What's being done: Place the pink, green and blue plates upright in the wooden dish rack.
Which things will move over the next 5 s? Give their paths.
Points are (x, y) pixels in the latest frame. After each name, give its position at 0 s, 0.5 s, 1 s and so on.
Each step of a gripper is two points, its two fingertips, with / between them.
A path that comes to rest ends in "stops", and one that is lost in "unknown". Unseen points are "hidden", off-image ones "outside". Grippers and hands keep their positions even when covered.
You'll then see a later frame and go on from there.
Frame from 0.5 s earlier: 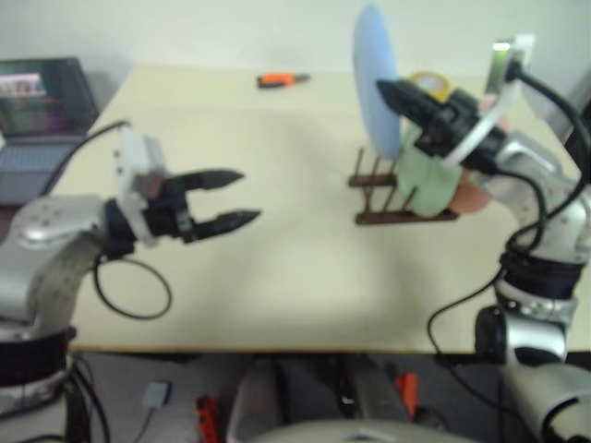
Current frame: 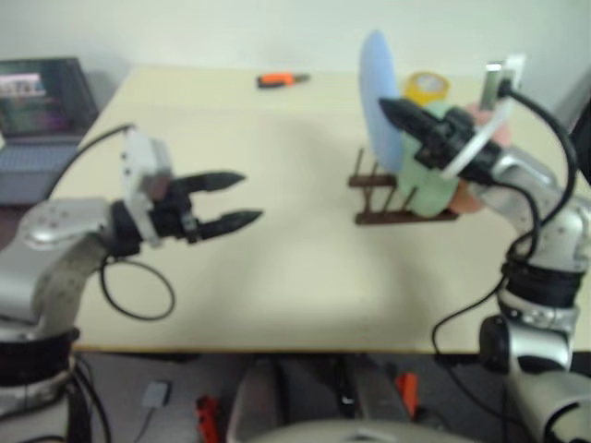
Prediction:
blue plate: (381, 102) (380, 107) (379, 112) (381, 123) (383, 133) (390, 141) (392, 154) (390, 160) stops
right gripper: (379, 101)/(385, 99) (377, 104)/(384, 102) (376, 107)/(383, 105) (378, 117)/(385, 115) (383, 125)/(390, 123) (392, 131)/(399, 130) (390, 138)/(399, 136) (385, 143)/(400, 138) (380, 152)/(402, 141) (378, 159)/(406, 142) (385, 157)/(412, 138)

